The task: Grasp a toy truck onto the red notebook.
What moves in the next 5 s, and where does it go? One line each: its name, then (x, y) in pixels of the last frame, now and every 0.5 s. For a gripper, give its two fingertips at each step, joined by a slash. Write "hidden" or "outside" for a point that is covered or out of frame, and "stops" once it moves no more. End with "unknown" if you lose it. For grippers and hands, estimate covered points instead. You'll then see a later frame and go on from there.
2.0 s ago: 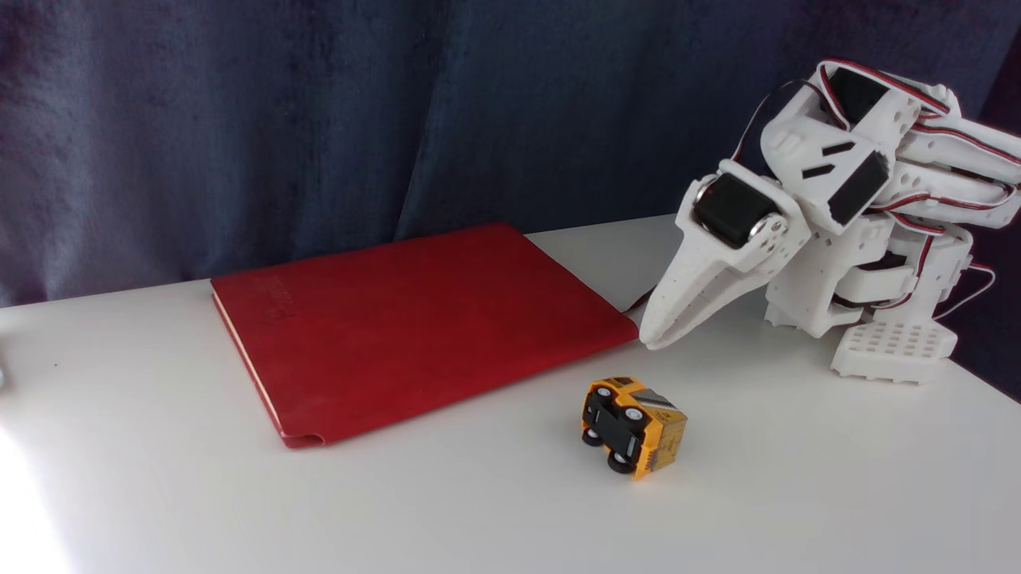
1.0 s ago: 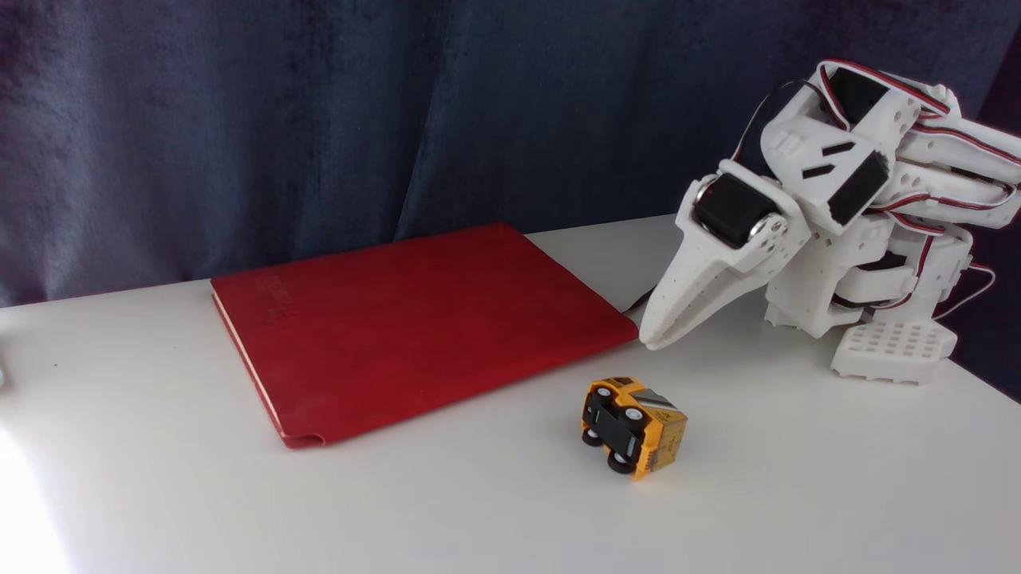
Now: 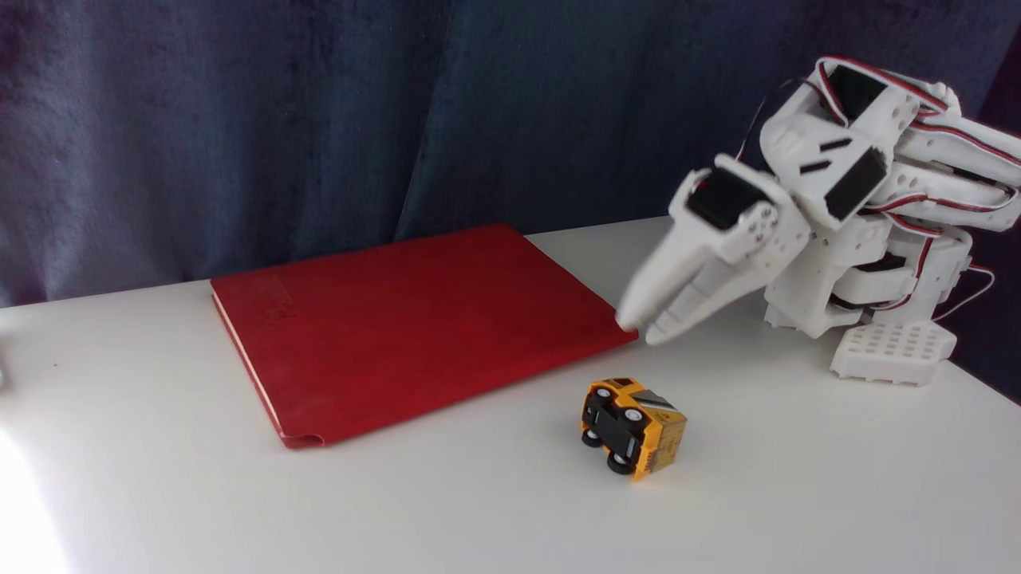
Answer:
yellow toy truck: (633, 427) (633, 427) (633, 427) (633, 427) (636, 427) (641, 429) (641, 429) (651, 414) (700, 331) (633, 230) (519, 232)
gripper: (644, 338)/(637, 332) (703, 261)/(650, 206) (752, 379)/(708, 402) (659, 368)/(584, 368) (679, 411)/(621, 427) (706, 449)/(661, 484) (679, 427)/(636, 465) (651, 421)/(628, 438) (675, 372)/(661, 381) (616, 210)/(601, 204) (507, 240)/(488, 241)

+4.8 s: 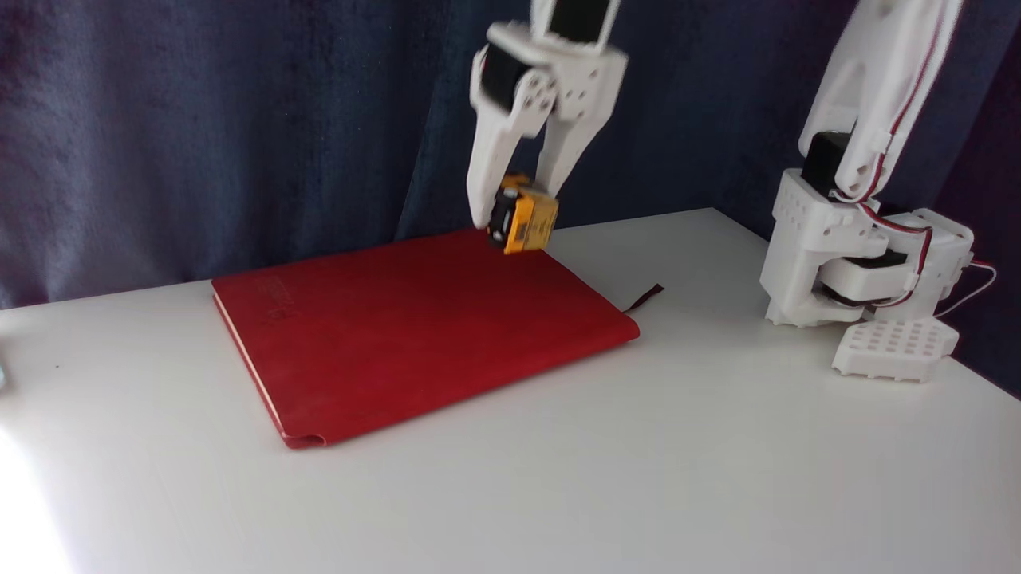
yellow toy truck: (520, 214) (518, 259) (517, 288) stops
gripper: (516, 221)/(497, 221) (513, 277)/(494, 280) (518, 297)/(494, 305) (522, 256)/(477, 269) (682, 211)/(667, 200) (666, 303)/(654, 291) (648, 329)/(637, 319) (658, 346)/(657, 345) stops

